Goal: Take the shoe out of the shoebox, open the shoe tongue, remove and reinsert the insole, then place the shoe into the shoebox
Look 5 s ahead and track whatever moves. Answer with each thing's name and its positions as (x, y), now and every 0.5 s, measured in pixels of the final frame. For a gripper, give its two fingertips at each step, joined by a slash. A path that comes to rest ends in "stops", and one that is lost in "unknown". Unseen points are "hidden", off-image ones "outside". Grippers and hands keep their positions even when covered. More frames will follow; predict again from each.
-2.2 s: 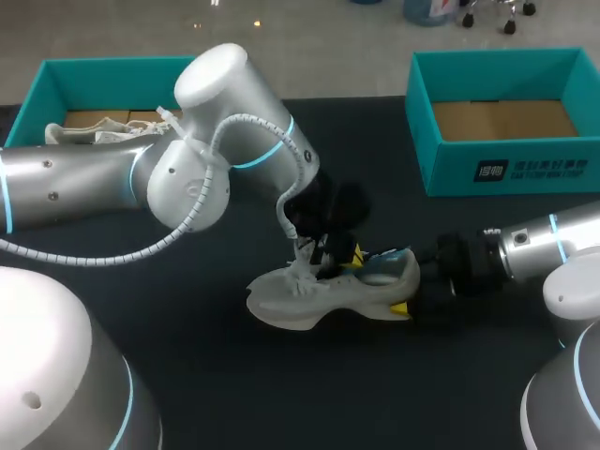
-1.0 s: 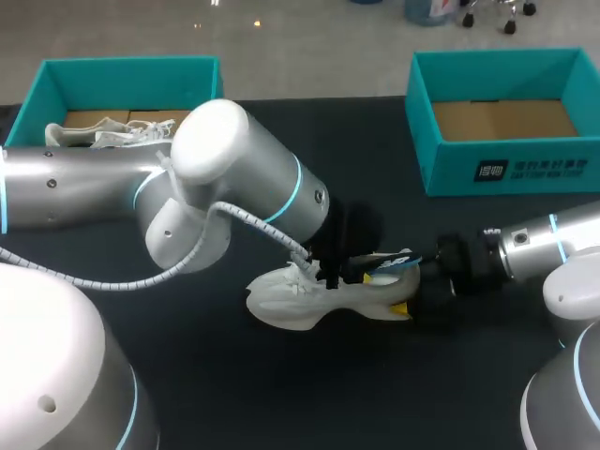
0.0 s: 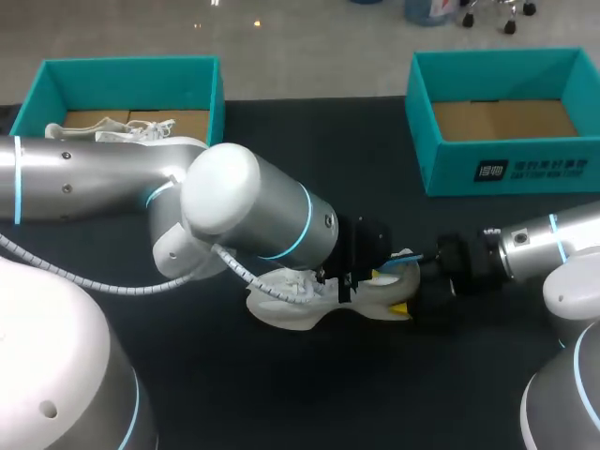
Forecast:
blue and black insole: (354, 277) (364, 266) (377, 254) (391, 240) (393, 232) (393, 232) (403, 210) (408, 182) (396, 178) (380, 180) (377, 166)
robot's left gripper: (372, 270)/(372, 273) (380, 255)/(380, 258) (397, 242)/(397, 245) (411, 224)/(411, 227) (408, 217)/(408, 220) (409, 217)/(408, 220) (420, 196)/(420, 199) (424, 159)/(423, 161) (412, 161)/(412, 162) (378, 145)/(378, 146) (360, 114)/(360, 115)

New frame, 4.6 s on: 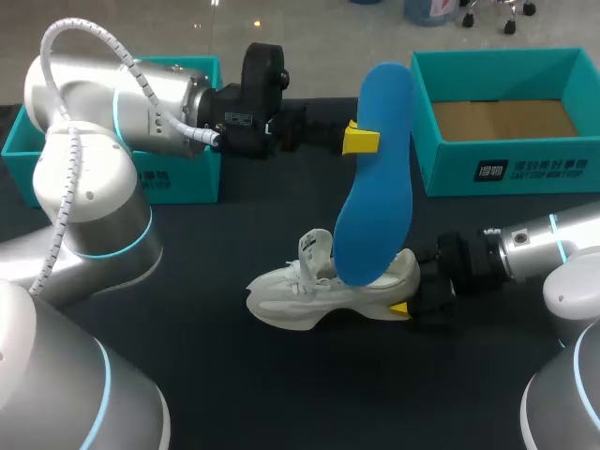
blue and black insole: (377, 180) (377, 163) (373, 155) (359, 160) (349, 163) stops
robot's left gripper: (375, 140)/(375, 141) (359, 112)/(359, 112) (357, 100)/(356, 100) (344, 113)/(342, 114) (337, 115)/(336, 115) stops
robot's right gripper: (389, 309)/(387, 275) (389, 309)/(387, 275) (389, 309)/(387, 275) (389, 309)/(387, 275) (389, 309)/(387, 275) (389, 309)/(387, 275) (392, 311)/(390, 270) (404, 298)/(405, 257) (411, 287)/(417, 246) (409, 286)/(417, 245) (408, 285)/(416, 242)

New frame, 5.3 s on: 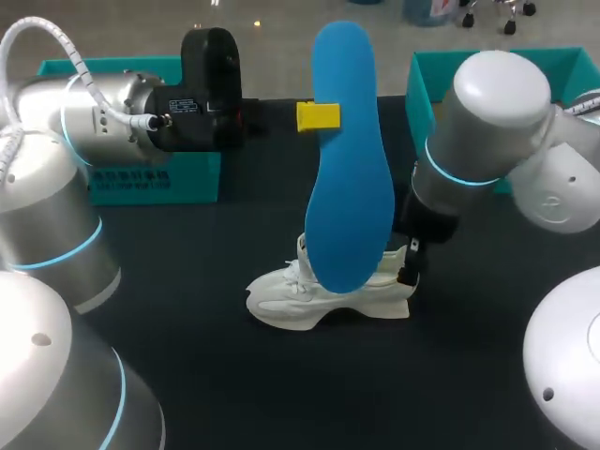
white sneaker: (333, 289) (333, 289) (333, 289) (333, 289) (333, 289) (333, 289) (333, 288) (331, 288) (329, 286) (326, 271) (328, 264)
robot's right gripper: (404, 283)/(412, 240) (401, 282)/(407, 240) (399, 285)/(401, 242) (395, 282)/(397, 239) (378, 266)/(377, 223) (360, 269)/(355, 229) (356, 268)/(353, 256) (353, 271)/(352, 270) (356, 273)/(356, 272) (352, 273)/(353, 272) (345, 259)/(347, 258)

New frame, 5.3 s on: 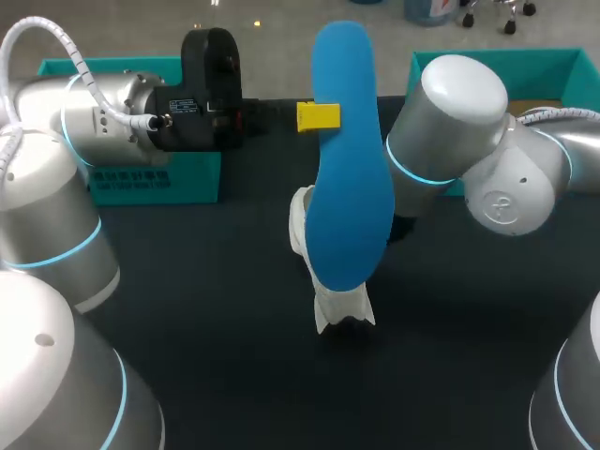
blue and black insole: (349, 163) (349, 163) (349, 163) (349, 163) (349, 163) (349, 163) (349, 163) (349, 163) (347, 162) (321, 151) (295, 141)
robot's left gripper: (337, 115)/(336, 115) (337, 115)/(336, 115) (337, 115)/(336, 115) (337, 115)/(336, 115) (337, 115)/(336, 115) (337, 115)/(336, 115) (337, 115)/(336, 115) (337, 115)/(336, 115) (337, 115)/(336, 115) (305, 127)/(304, 129) (287, 121)/(287, 123)
robot's right gripper: (349, 267)/(351, 267) (343, 270)/(344, 270) (336, 269)/(346, 270) (325, 241)/(366, 253) (340, 232)/(377, 248) (348, 192)/(380, 217) (396, 140)/(407, 177) (407, 95)/(411, 139) (381, 88)/(386, 132) stops

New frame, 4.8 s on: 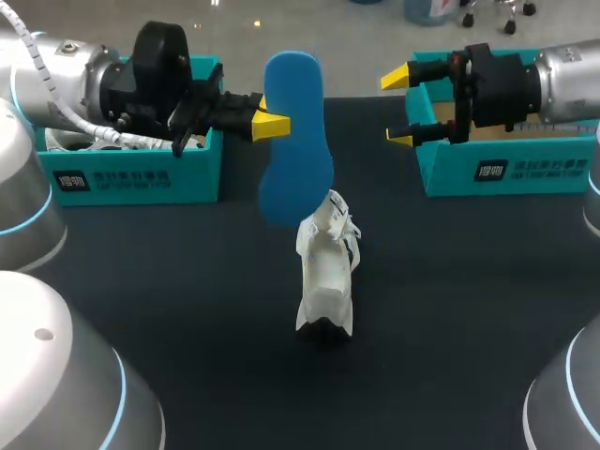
blue and black insole: (295, 141) (293, 141) (297, 127) (301, 114) (307, 127) (327, 133) (342, 132) (346, 132) (349, 136) (348, 145) (345, 151)
robot's left gripper: (288, 121)/(287, 123) (286, 128)/(285, 130) (296, 104)/(296, 107) (296, 111)/(296, 114) (294, 142)/(294, 144) (321, 146)/(320, 148) (336, 147)/(336, 149) (342, 145)/(340, 149) (338, 123)/(314, 158) (336, 113)/(294, 150) (341, 105)/(286, 124)
robot's right gripper: (381, 87)/(387, 132) (381, 87)/(386, 132) (381, 87)/(386, 132) (381, 87)/(386, 132) (381, 85)/(387, 130) (364, 89)/(372, 133) (357, 99)/(361, 122) (358, 113)/(359, 116) (360, 119)/(360, 121) (358, 127)/(358, 129) (355, 133)/(355, 136)

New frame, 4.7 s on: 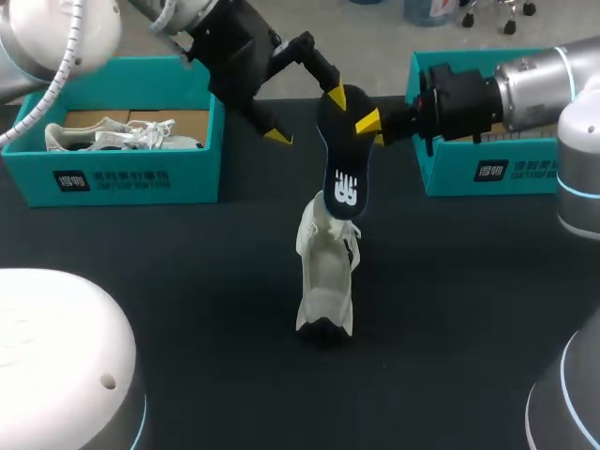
robot's left gripper: (341, 107)/(293, 137) (341, 97)/(284, 110) (352, 99)/(291, 102) (357, 97)/(295, 98) (356, 93)/(295, 100) (338, 92)/(283, 111) (324, 80)/(280, 112) (306, 83)/(281, 123) (294, 87)/(289, 129) (296, 99)/(296, 139) (309, 120)/(313, 148)

